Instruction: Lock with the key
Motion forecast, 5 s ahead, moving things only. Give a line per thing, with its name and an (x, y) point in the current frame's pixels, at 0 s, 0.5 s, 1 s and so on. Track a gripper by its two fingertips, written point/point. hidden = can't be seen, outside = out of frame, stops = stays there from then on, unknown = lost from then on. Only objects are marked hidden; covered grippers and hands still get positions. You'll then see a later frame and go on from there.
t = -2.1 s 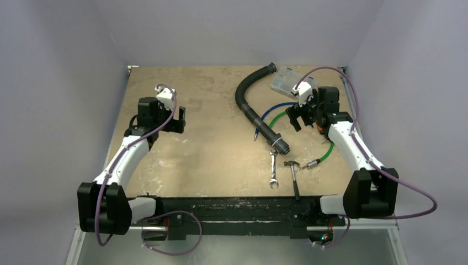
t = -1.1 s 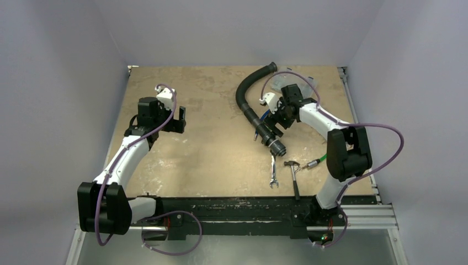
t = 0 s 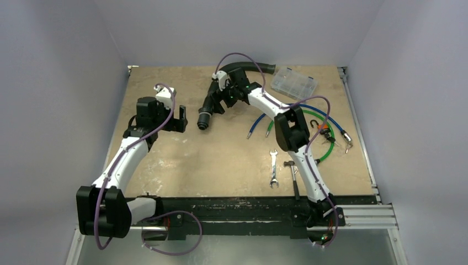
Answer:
orange padlock: (321, 128) (321, 128) (321, 128) (321, 128) (321, 128) (318, 128) (313, 127) (308, 126) (272, 117) (246, 140) (241, 147)
black-headed keys on a ring: (331, 138) (331, 138) (331, 138) (331, 138) (331, 138) (328, 138) (322, 138) (319, 137) (287, 127) (262, 148) (256, 155)
robot's left gripper: (167, 118)/(187, 122) (174, 117)/(192, 123) (178, 118)/(195, 125) (178, 117)/(195, 125) (178, 117)/(195, 125) (178, 118)/(195, 125) (179, 118)/(195, 125) (179, 118)/(196, 126) (191, 113)/(203, 125) (221, 127)/(224, 141) (229, 138)/(230, 149)
robot's right gripper: (213, 111)/(224, 100) (236, 91)/(247, 78) (307, 133)/(321, 127) (318, 135)/(331, 131) (320, 133)/(334, 129) (317, 131)/(326, 128) (310, 132)/(320, 128) (308, 130)/(315, 127) (272, 121)/(277, 114) (247, 147)/(248, 140) (242, 153)/(243, 146)

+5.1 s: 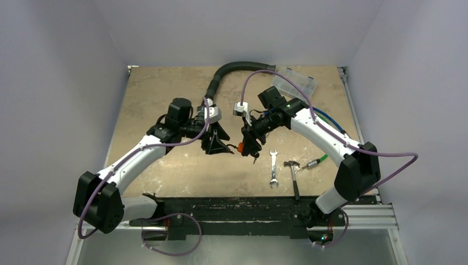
orange padlock: (240, 148) (239, 150) (238, 144) (240, 130) (240, 125) (239, 123) (239, 123) (239, 124) (239, 125) (239, 129) (239, 132)
black-headed keys on a ring: (255, 156) (252, 157) (250, 152) (249, 143) hidden (251, 134) (251, 134) (251, 135) (251, 135) (253, 138) (254, 139)
robot's left gripper: (230, 140)/(231, 150) (231, 147)/(231, 148) (233, 138)/(233, 138) (232, 126)/(232, 127) (231, 123)/(231, 123) (229, 122)/(229, 122) (229, 121)/(229, 121) (229, 122)/(229, 122) (229, 123)/(229, 123) (225, 119)/(227, 126) (225, 122)/(227, 128)
robot's right gripper: (242, 154)/(242, 146) (241, 154)/(242, 147) (238, 135)/(241, 120) (242, 137)/(244, 120) (239, 132)/(240, 121) (239, 132)/(239, 124) (238, 133)/(238, 124) (238, 134)/(238, 126) (238, 133)/(238, 129) (240, 139)/(239, 135) (239, 140)/(239, 137)

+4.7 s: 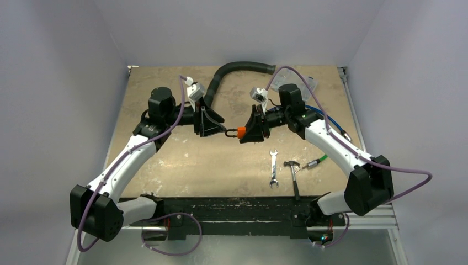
orange padlock: (239, 132) (238, 131) (238, 130) (238, 132) (237, 133) (236, 133) (235, 132) (234, 128) (233, 125) (233, 127) (233, 132)
black-headed keys on a ring: (254, 140) (254, 139) (254, 138) (253, 140) (252, 141) (252, 141) (251, 141) (249, 136) (246, 136) (244, 137) (245, 141)
robot's left gripper: (224, 121)/(226, 128) (226, 125)/(228, 129) (229, 129)/(230, 129) (230, 130)/(231, 131) (231, 131)/(231, 132) (232, 131)/(232, 131) (232, 129)/(232, 130) (227, 124)/(229, 130) (226, 121)/(226, 122) (226, 121)/(226, 122) (228, 130)/(228, 130)
robot's right gripper: (240, 141)/(239, 137) (239, 140)/(239, 137) (238, 139)/(238, 136) (237, 141)/(236, 138) (235, 142)/(234, 140) (234, 141)/(233, 139) (233, 142)/(232, 140) (231, 137)/(231, 134) (230, 135)/(230, 132) (231, 134)/(229, 130) (239, 131)/(239, 120)

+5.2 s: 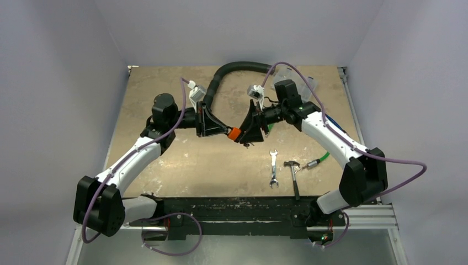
orange padlock: (234, 134) (235, 134) (230, 119) (230, 99) (223, 98) (221, 101) (220, 102) (219, 104) (218, 105) (216, 106) (214, 108)
black-headed keys on a ring: (246, 143) (246, 146) (239, 134) (237, 113) (229, 118) (227, 117) (226, 117) (225, 120) (225, 120) (221, 120) (219, 120)
robot's left gripper: (228, 129)/(228, 130) (230, 128)/(230, 128) (221, 105)/(224, 110) (213, 94)/(222, 90) (210, 95)/(221, 88) (212, 102)/(222, 95) (214, 100)/(223, 95) (215, 102)/(222, 97) (217, 103)/(222, 99) (214, 105)/(219, 101) (212, 106)/(217, 102)
robot's right gripper: (239, 142)/(239, 132) (237, 138)/(236, 135) (232, 124)/(232, 121) (229, 104)/(232, 102) (223, 103)/(226, 101) (221, 102)/(224, 101) (217, 107)/(220, 106) (218, 108)/(221, 106) (218, 106)/(221, 105) (215, 107)/(223, 104) (219, 108)/(228, 104)

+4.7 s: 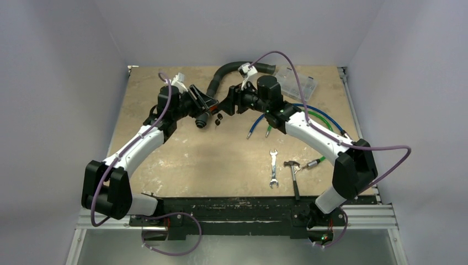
orange padlock: (214, 108) (214, 108) (214, 108) (214, 107) (207, 91) (218, 81) hidden hidden hidden hidden hidden
black-headed keys on a ring: (219, 120) (219, 121) (219, 121) (219, 121) (222, 124) (245, 99) (246, 88) (243, 87) stops
robot's left gripper: (212, 106)/(217, 102) (212, 106)/(217, 102) (212, 106)/(217, 102) (211, 105)/(216, 101) (203, 90)/(208, 85) (209, 78)/(216, 75) (229, 80)/(237, 79) (228, 87)/(236, 87) (230, 84)/(237, 83) (230, 80)/(237, 80) (230, 79)/(237, 78)
robot's right gripper: (218, 105)/(226, 101) (219, 113)/(227, 109) (220, 116)/(223, 114) (221, 115)/(221, 115) (223, 119)/(223, 119) (252, 96)/(252, 96) (246, 86)/(246, 86) (245, 83)/(245, 83) (243, 79)/(243, 79) stops

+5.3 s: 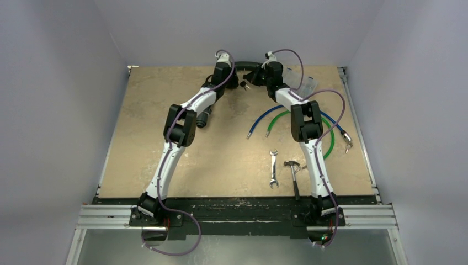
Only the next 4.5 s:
robot's left gripper: (230, 79)/(238, 79) (226, 80)/(241, 79) (224, 60)/(242, 59) (205, 72)/(225, 78) (207, 83)/(225, 92) (210, 86)/(228, 95) (212, 87)/(229, 97) (214, 89)/(230, 99) stops
robot's right gripper: (245, 76)/(245, 76) (244, 74)/(245, 74) (240, 75)/(249, 77) (261, 63)/(275, 55) (317, 100)/(331, 95) (326, 117)/(336, 113) (329, 122)/(336, 119) (332, 116)/(338, 114) (329, 122)/(335, 120) (331, 122)/(331, 122)

